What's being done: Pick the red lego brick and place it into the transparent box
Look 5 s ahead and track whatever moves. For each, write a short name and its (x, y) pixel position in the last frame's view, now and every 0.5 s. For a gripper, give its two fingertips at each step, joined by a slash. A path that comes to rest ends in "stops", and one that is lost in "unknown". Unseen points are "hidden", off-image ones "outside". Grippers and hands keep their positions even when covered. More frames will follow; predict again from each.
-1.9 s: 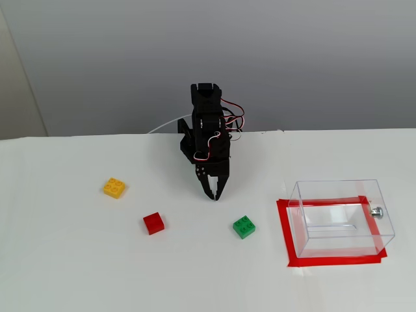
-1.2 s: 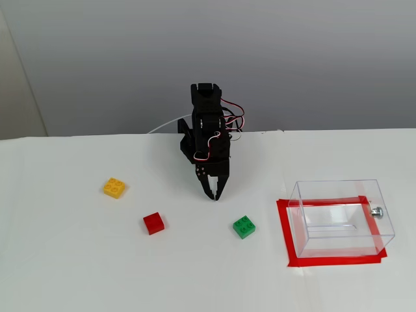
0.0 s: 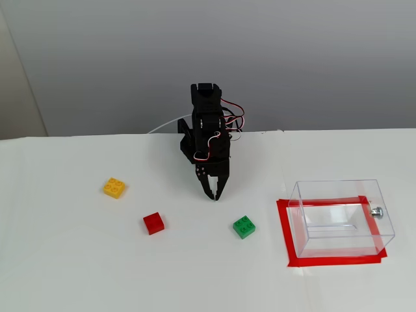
gripper: (215, 202)/(215, 202) (214, 207)/(214, 207) (213, 202)/(213, 202) (193, 203)/(193, 203) (174, 210)/(174, 210) (163, 215)/(163, 215) (160, 214)/(160, 214) (154, 219)/(147, 206) (161, 222)/(152, 208) (159, 230)/(150, 217) (161, 231)/(152, 217)

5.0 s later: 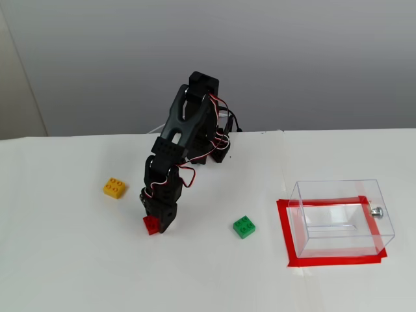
red lego brick: (154, 224) (153, 224) (154, 226) (144, 222) (167, 210) (221, 203) (266, 210) (308, 213) (332, 204) (347, 198) (350, 205)
gripper: (161, 231)/(152, 217) (160, 233)/(152, 220) (160, 233)/(154, 224) (152, 230)/(142, 223) (175, 220)/(161, 216) (229, 212)/(213, 213) (277, 211)/(264, 217) (313, 211)/(303, 219) (338, 197)/(332, 206) (344, 191)/(339, 200) (345, 190)/(333, 212)

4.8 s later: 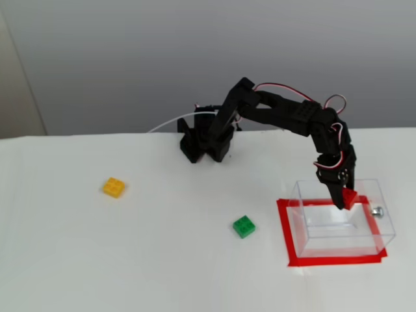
red lego brick: (348, 198) (353, 214) (356, 224) stops
gripper: (345, 191)/(340, 201) (345, 190)/(331, 215) (345, 191)/(341, 198) (334, 196)/(334, 196) (294, 188)/(294, 188) (234, 181)/(234, 181) (223, 182)/(223, 182) (222, 202)/(222, 202) (222, 219)/(222, 219) (216, 217)/(216, 217) (215, 205)/(215, 205)

